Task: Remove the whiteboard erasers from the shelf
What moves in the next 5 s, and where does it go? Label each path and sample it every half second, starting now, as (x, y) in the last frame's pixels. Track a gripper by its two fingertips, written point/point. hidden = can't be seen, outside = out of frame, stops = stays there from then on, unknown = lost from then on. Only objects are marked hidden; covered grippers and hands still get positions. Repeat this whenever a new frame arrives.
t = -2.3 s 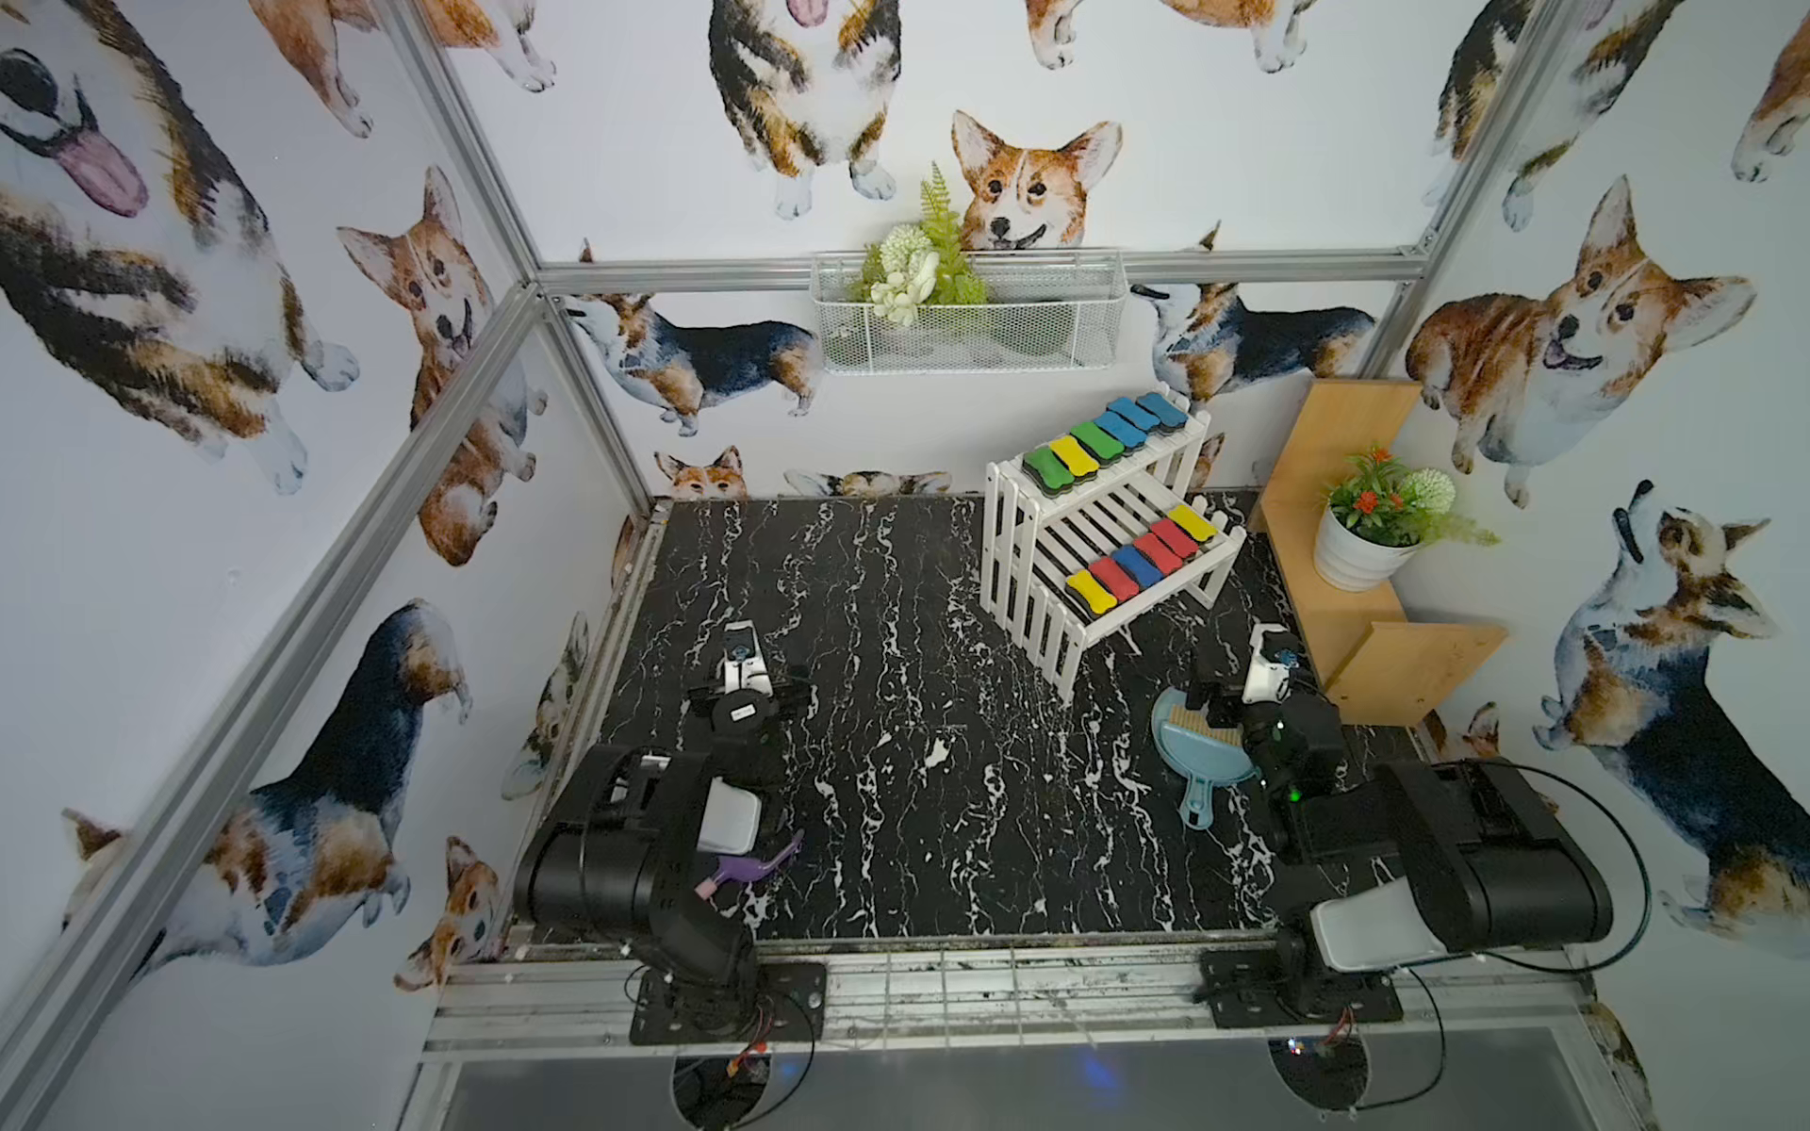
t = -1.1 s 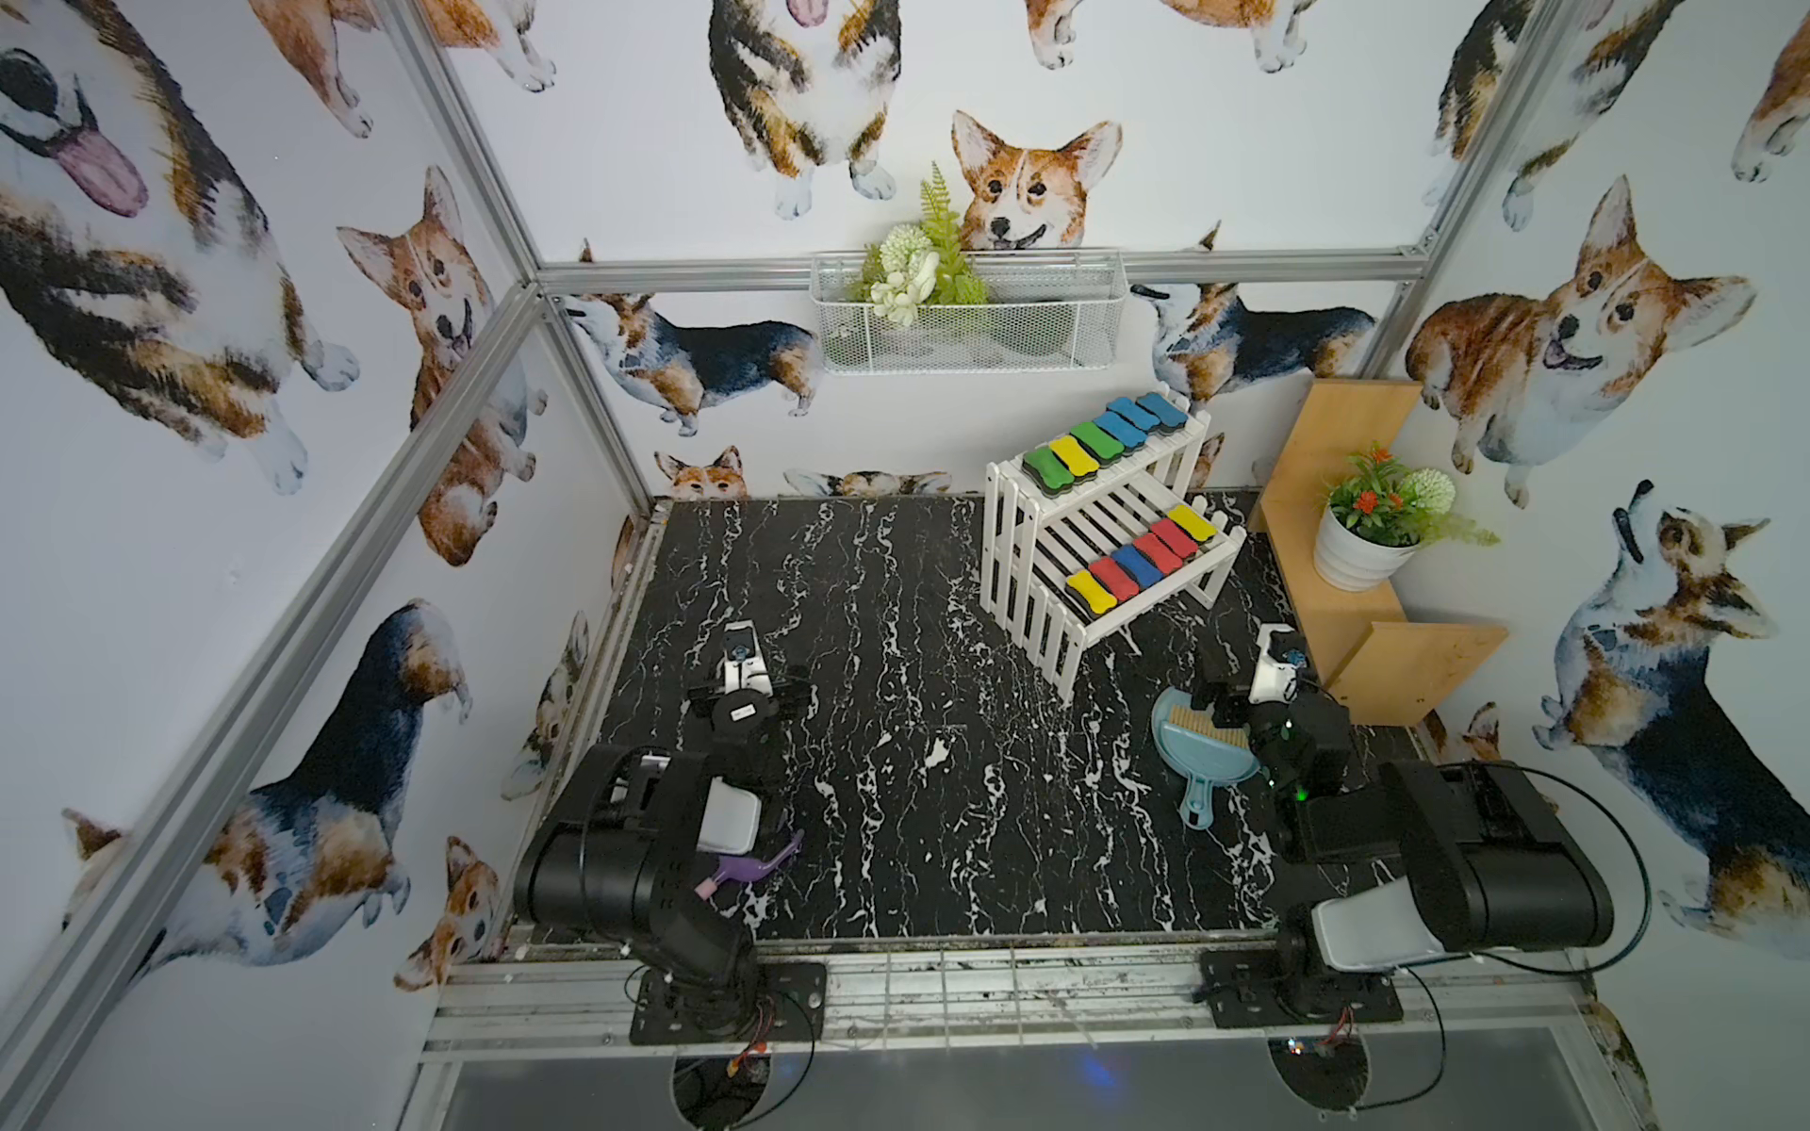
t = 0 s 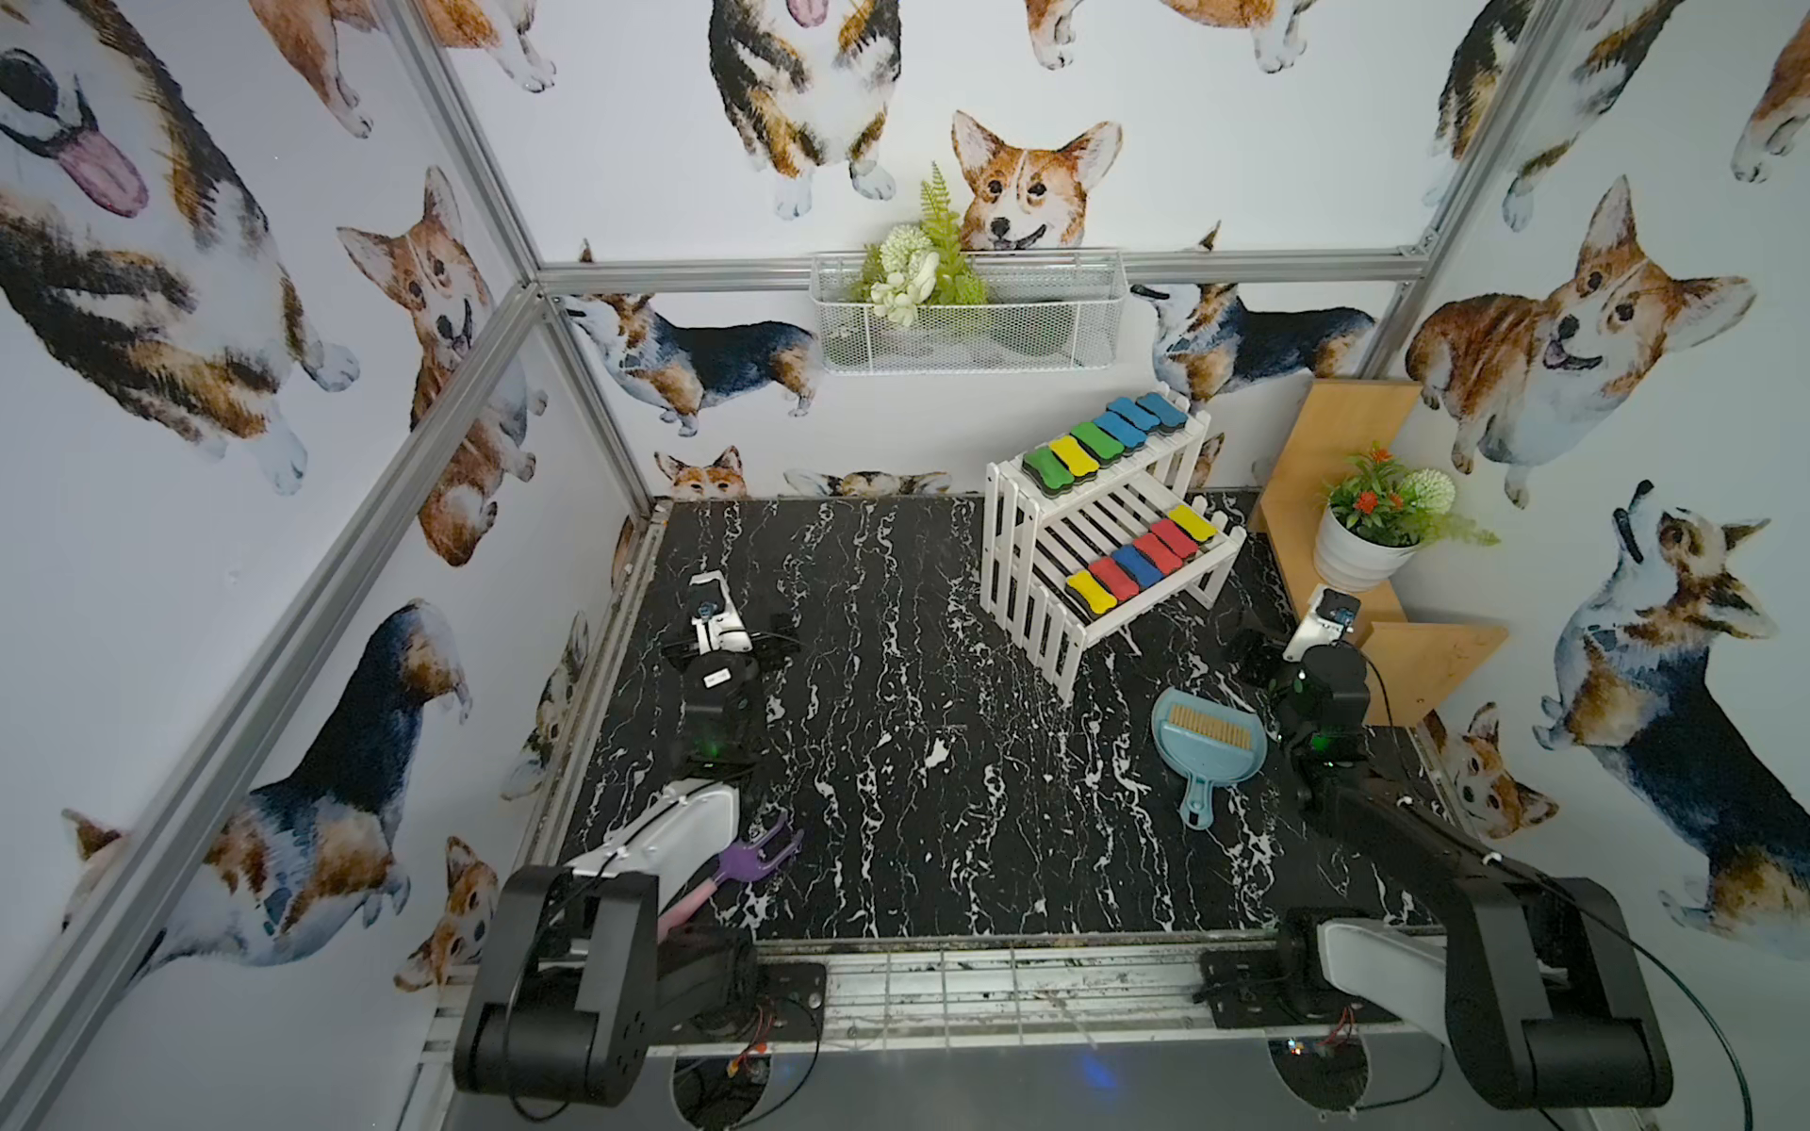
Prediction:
white slatted shelf: (1106, 537) (1106, 537) (1106, 537) (1106, 537) (1102, 540) (1098, 543) (1084, 546) (1046, 546) (1017, 548) (999, 550) (993, 551)
blue eraser: (1162, 410) (1162, 410) (1162, 410) (1162, 410) (1163, 416) (1164, 422) (1156, 431) (1123, 447) (1095, 454) (1076, 453) (1069, 452)
blue eraser: (1134, 416) (1134, 416) (1134, 416) (1134, 416) (1135, 420) (1136, 426) (1127, 433) (1092, 444) (1064, 449) (1045, 450) (1038, 450)
blue eraser: (1120, 430) (1120, 430) (1120, 430) (1120, 430) (1119, 434) (1118, 438) (1106, 444) (1066, 455) (1036, 458) (1017, 458) (1010, 458)
left gripper: (673, 645)/(786, 625) (738, 554)/(772, 582) (803, 534)/(820, 577) (866, 574)/(875, 619) (873, 582)/(881, 628) (872, 586)/(880, 631) (863, 586)/(872, 632) (834, 577)/(846, 625) (824, 582)/(838, 627) stops
right gripper: (1236, 664)/(1258, 636) (1230, 633)/(1256, 602) (1241, 636)/(1267, 602) (1122, 621)/(1130, 585) (1077, 631)/(1082, 595) (1043, 646)/(1049, 609) (1000, 652)/(1002, 616) (931, 639)/(922, 605) (876, 624)/(870, 595) (853, 618)/(847, 588) (905, 589)/(904, 551)

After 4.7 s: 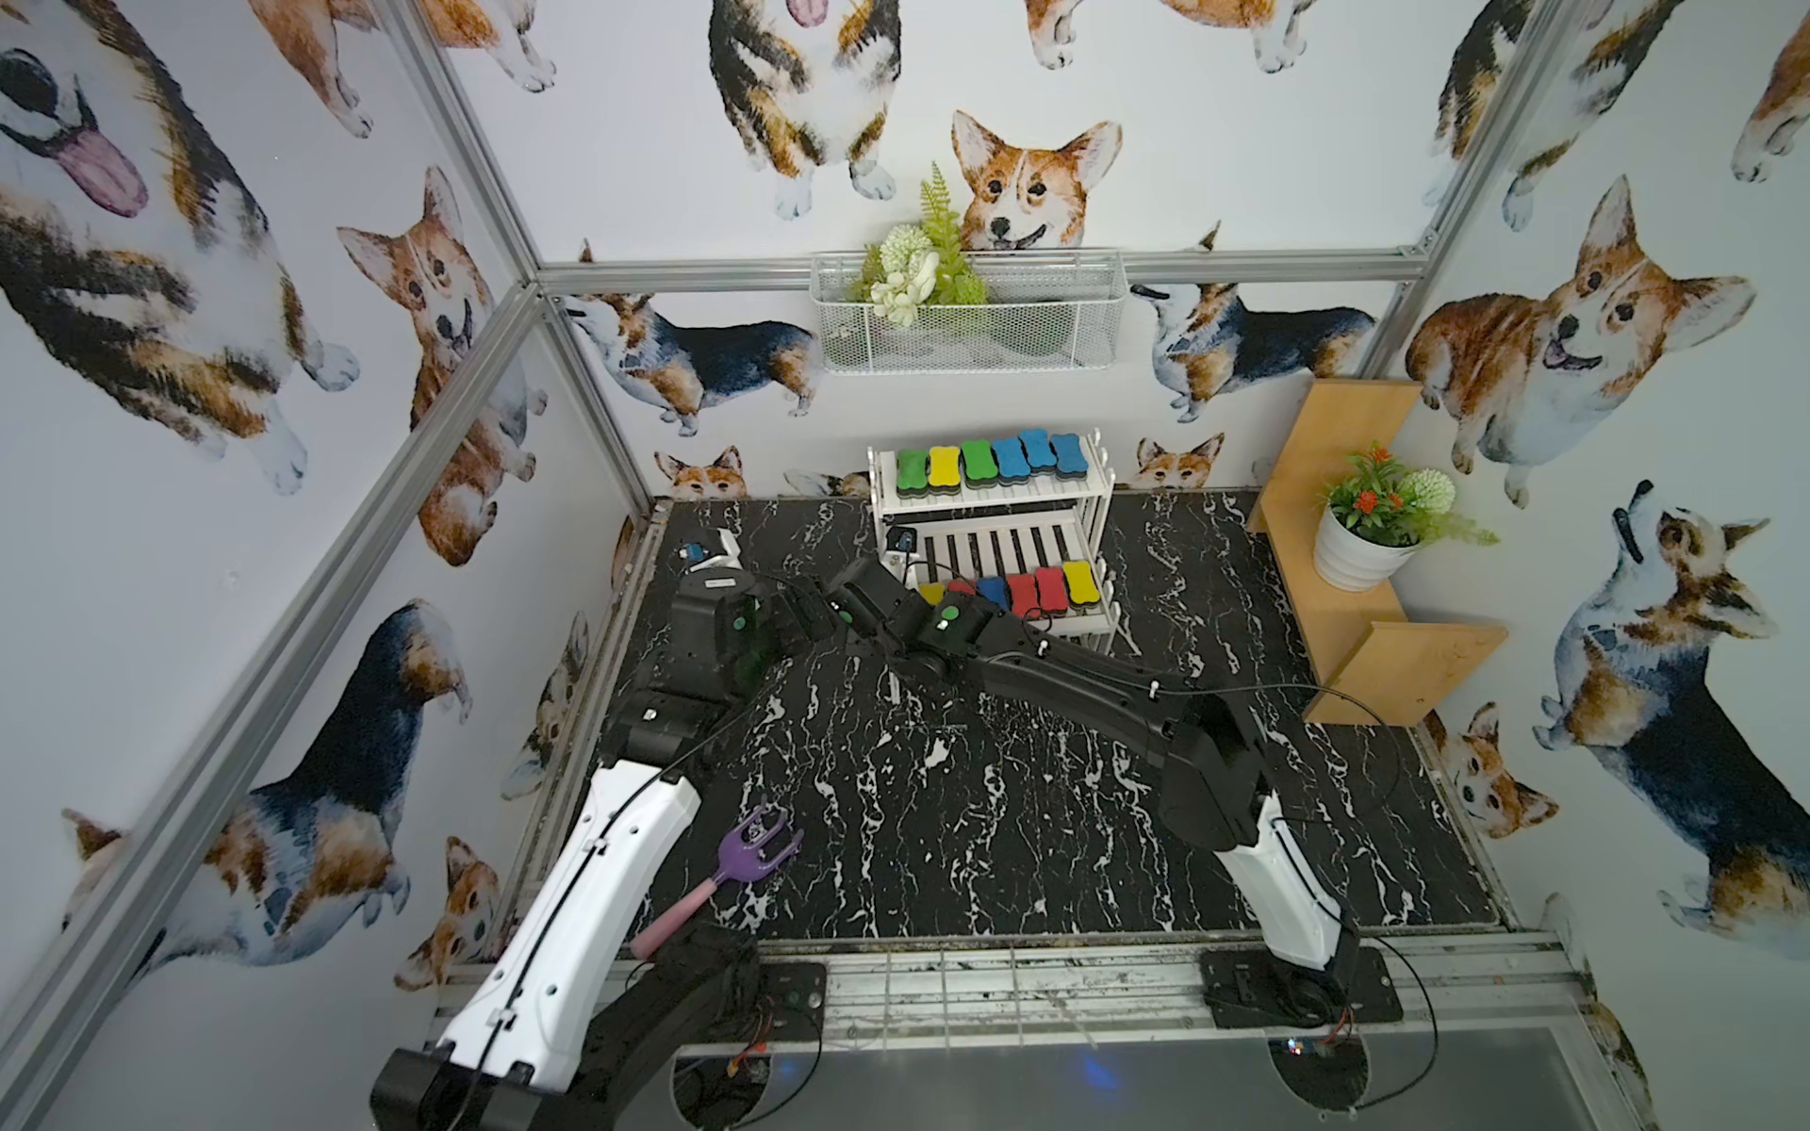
right gripper: (846, 616)/(840, 585) (945, 571)/(947, 529) (1128, 597)/(1126, 560) (1123, 609)/(1121, 575) (1112, 623)/(1110, 589) (1099, 637)/(1099, 603) (1094, 567)/(1096, 528) (1060, 464)/(1063, 424) stops

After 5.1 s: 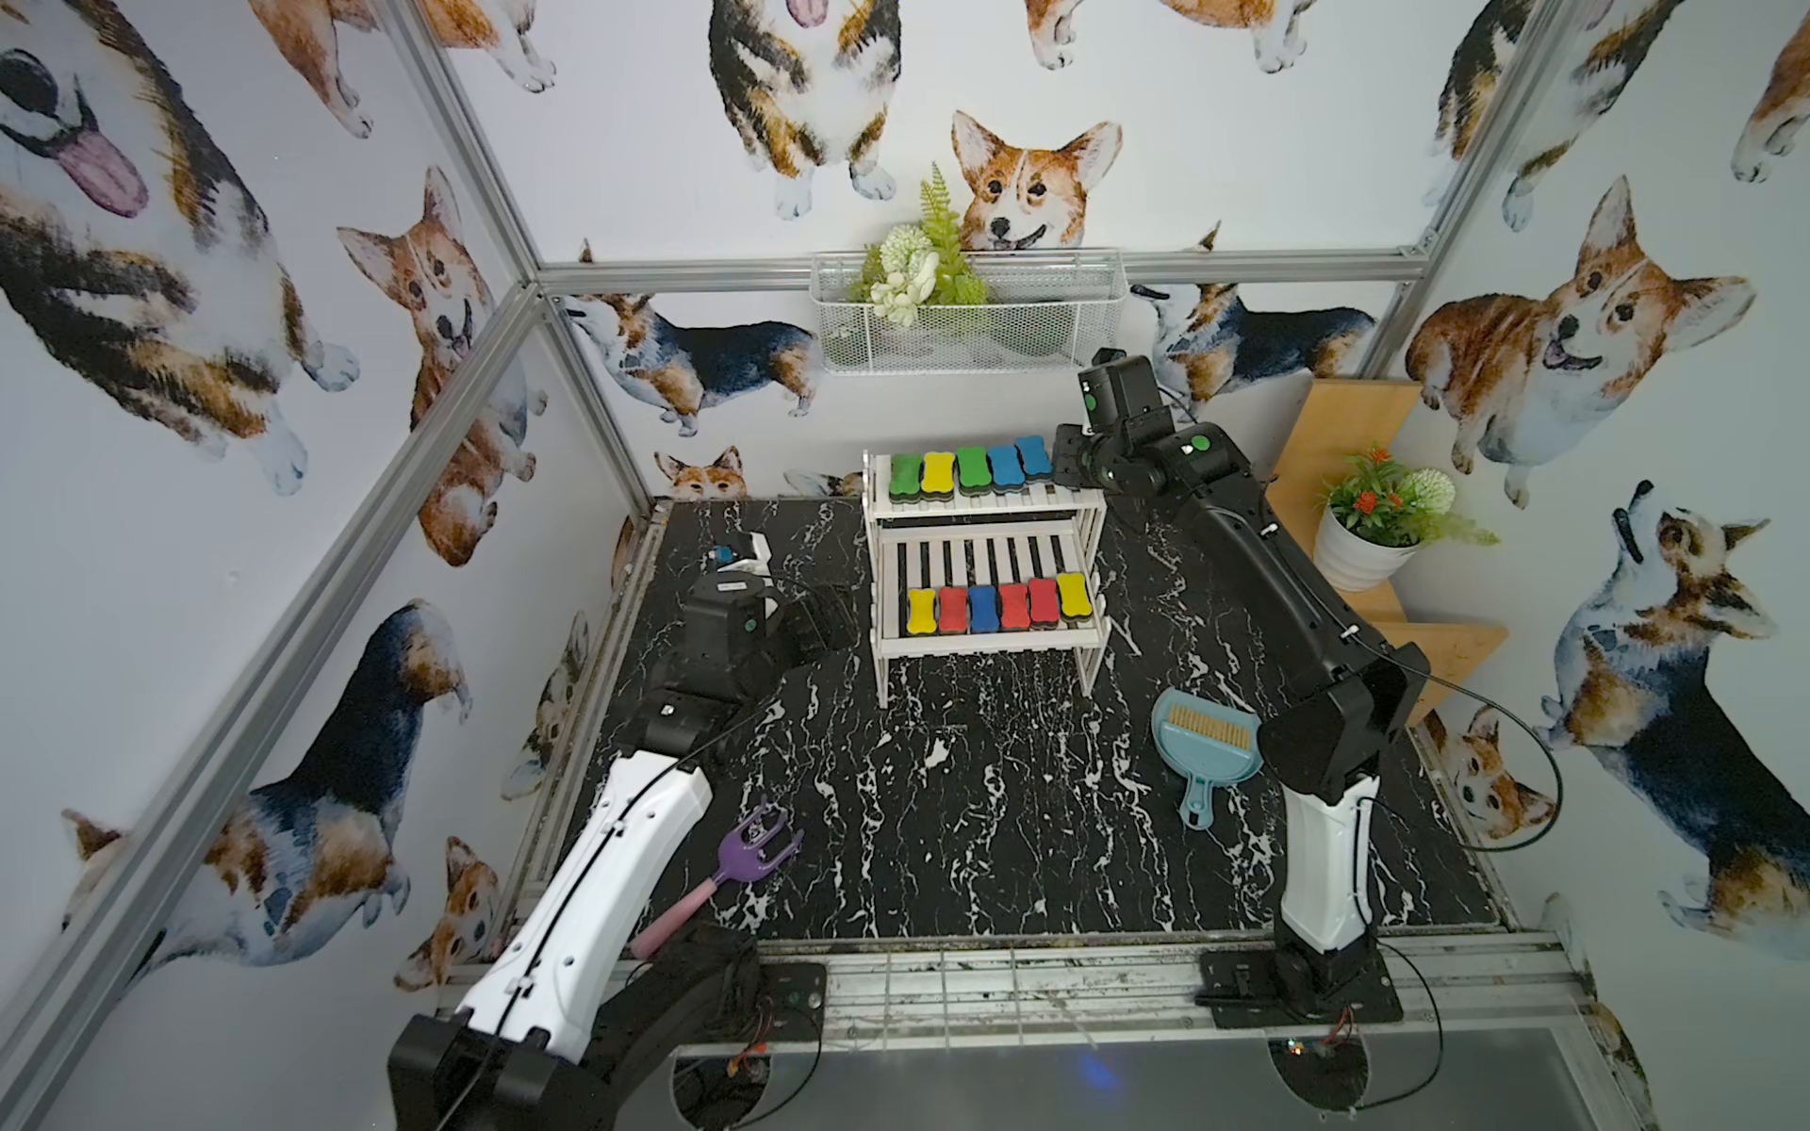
blue eraser: (1066, 464) (1066, 464) (1066, 464) (1068, 461) (1074, 453) (1084, 576) (1095, 708) (1095, 755) hidden hidden hidden
right gripper: (1058, 475)/(1060, 435) (1060, 475)/(1063, 434) (1059, 477)/(1061, 435) (1057, 479)/(1060, 438) (1063, 473)/(1066, 430) (1079, 598)/(1082, 559) (1096, 733)/(1099, 698) (1084, 770)/(1087, 737) (1067, 765)/(1071, 732) (1057, 764)/(1062, 729) (1048, 744)/(1051, 707)

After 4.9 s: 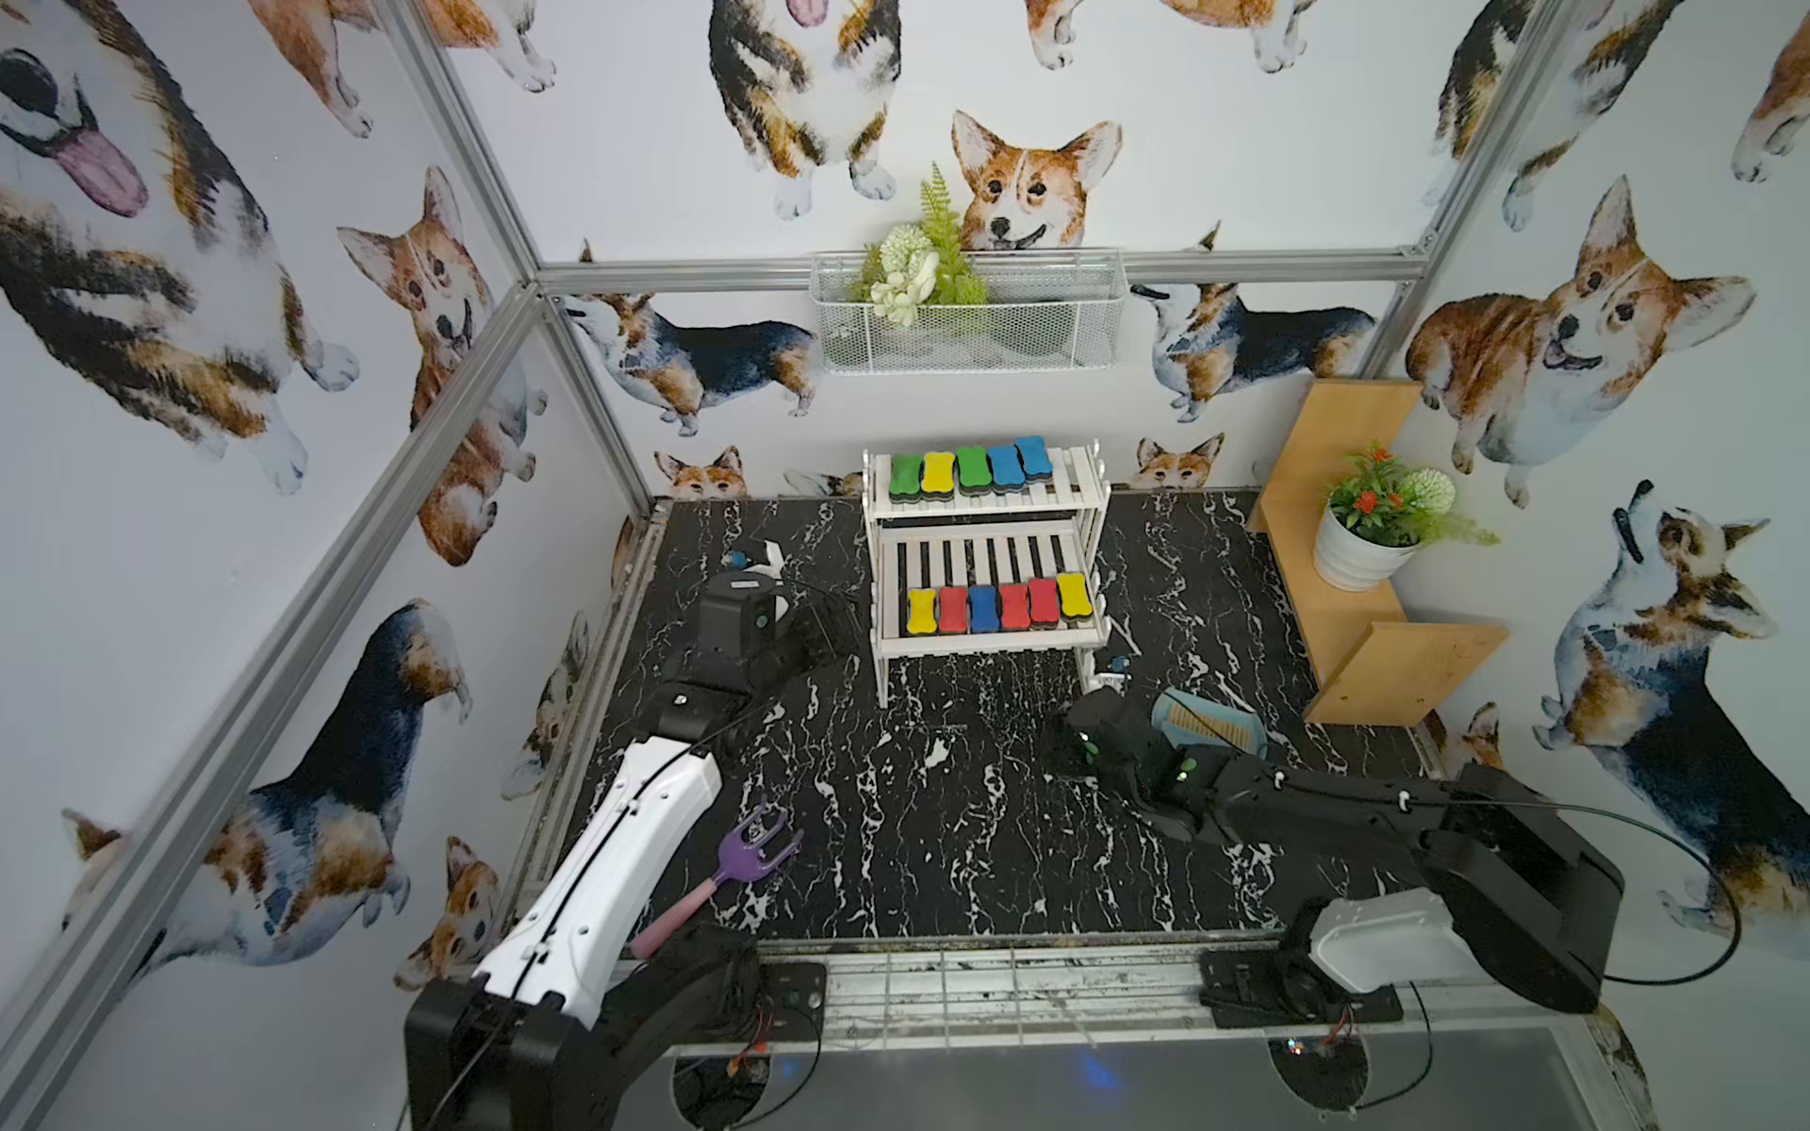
blue eraser: (1035, 458) hidden hidden hidden hidden (1038, 469) (1038, 469) hidden hidden (1058, 495) hidden
right gripper: (1049, 758)/(1052, 721) (1040, 653)/(1042, 614) (1031, 548)/(1032, 507) (1026, 466)/(1026, 424) (1035, 478)/(1036, 435) (1044, 490)/(1047, 447) (1039, 486)/(1041, 444) (1029, 486)/(1029, 444) (1037, 502)/(1037, 461) (1049, 529)/(1049, 489) (1035, 637)/(1036, 600)

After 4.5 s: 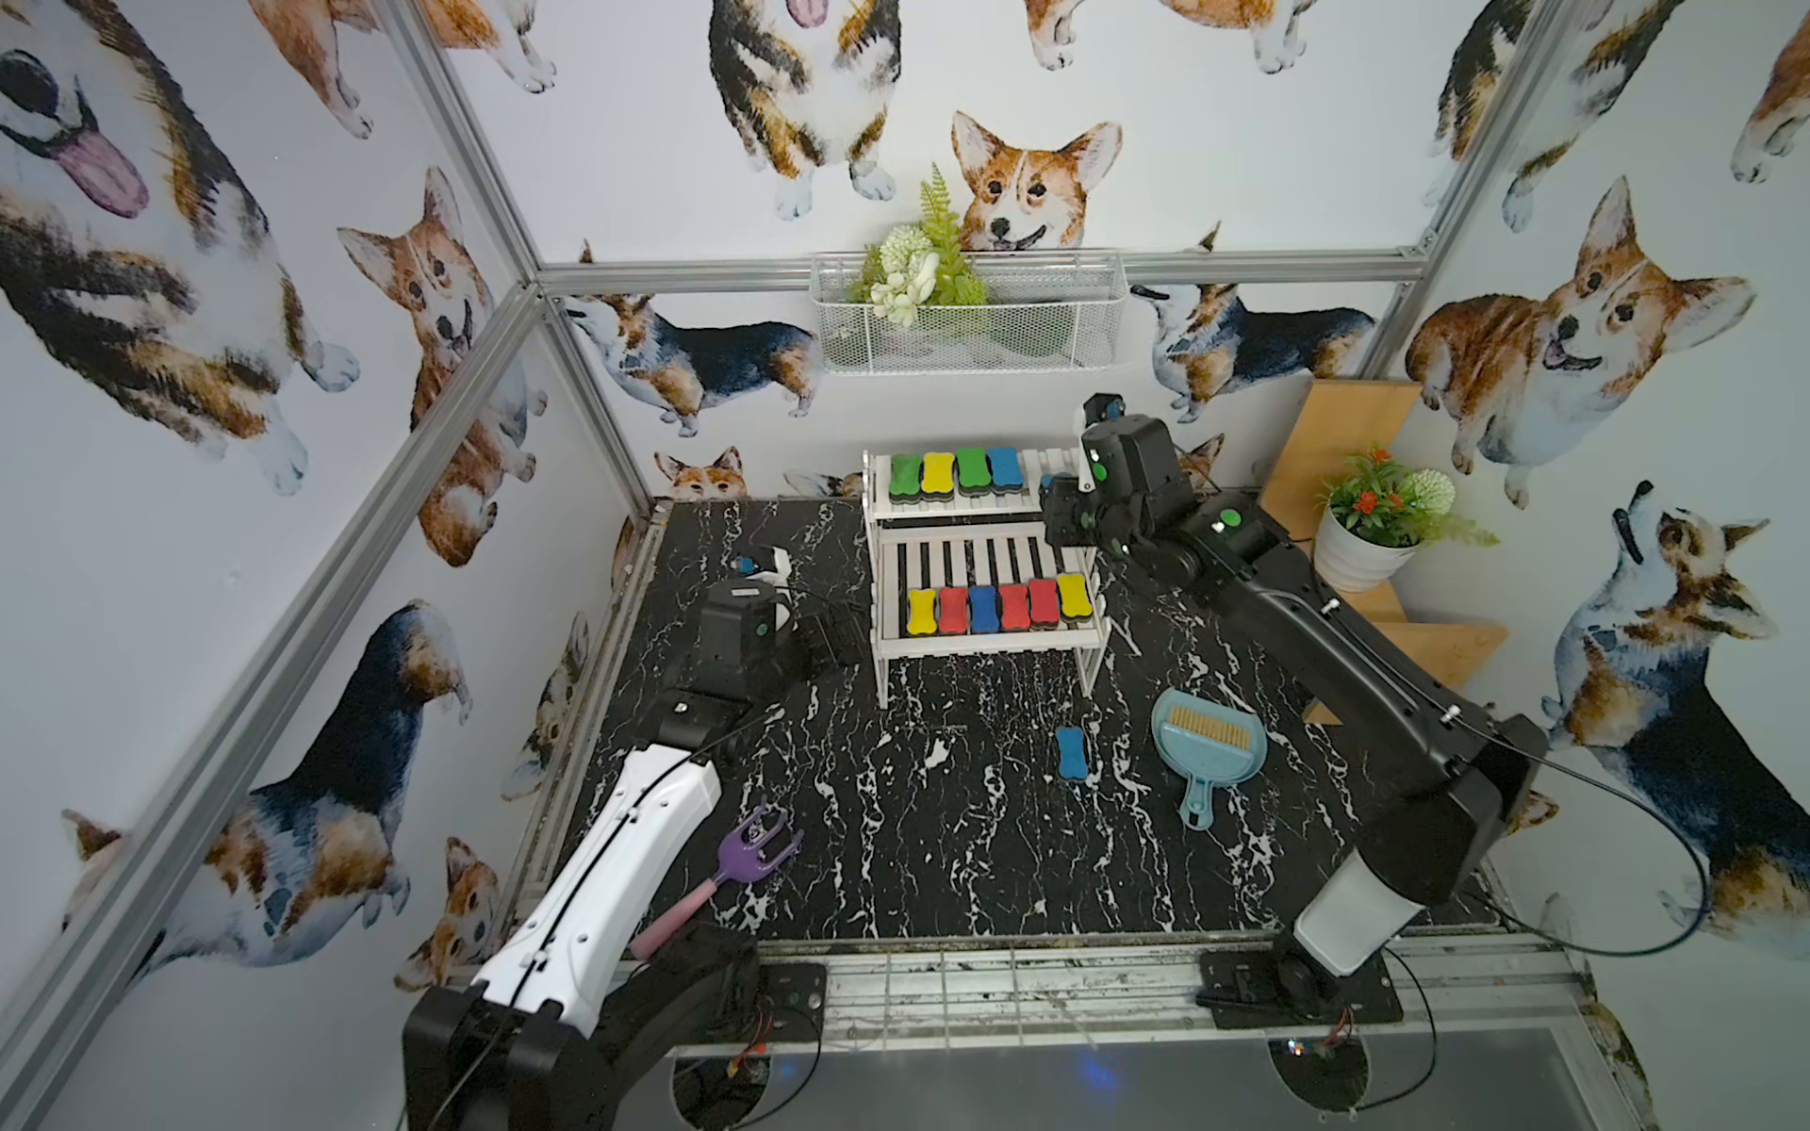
blue eraser: (1058, 495) hidden hidden hidden hidden (1035, 755) stops
right gripper: (1049, 529)/(1049, 489) (1035, 637)/(1036, 600) (1021, 745)/(1024, 710) (1013, 766)/(1015, 732) (1007, 758)/(1010, 721) (1013, 636)/(1015, 591) (1010, 550)/(1013, 506) (1010, 502)/(1013, 459) (1027, 503)/(1029, 461) (1006, 499)/(1006, 457) (1005, 507)/(1005, 464)

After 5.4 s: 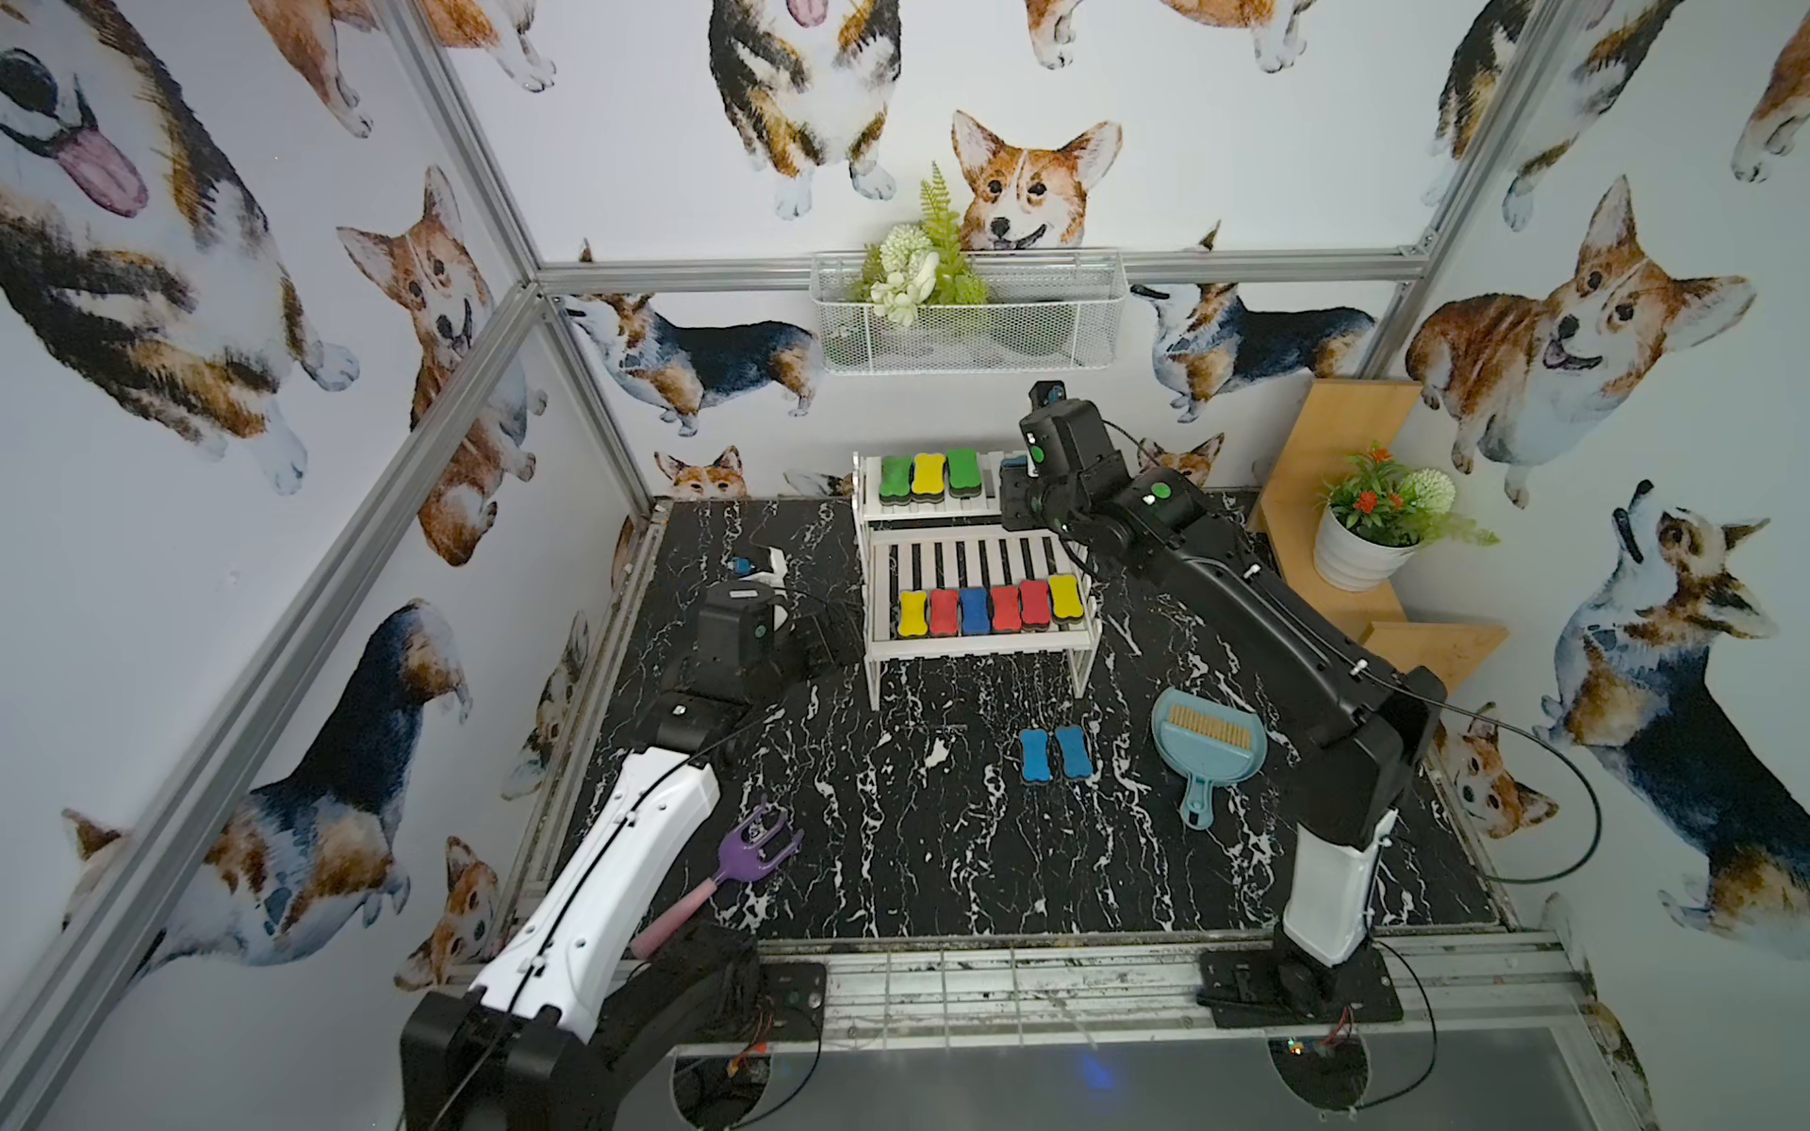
blue eraser: (1015, 478) (1018, 662) hidden hidden hidden (993, 755) stops
left gripper: (854, 608)/(860, 656) (849, 608)/(857, 656) (845, 606)/(853, 656) (843, 605)/(852, 656) (843, 605)/(854, 656) (895, 544)/(902, 593) (985, 463)/(986, 507) (1013, 463)/(1011, 503) stops
right gripper: (1007, 512)/(1007, 467) (1014, 696)/(1016, 657) (983, 755)/(986, 720) (964, 762)/(967, 729) (960, 756)/(962, 722) (1013, 762)/(1016, 723) (1061, 763)/(1063, 722) (1076, 766)/(1079, 723) (1088, 763)/(1091, 721) stops

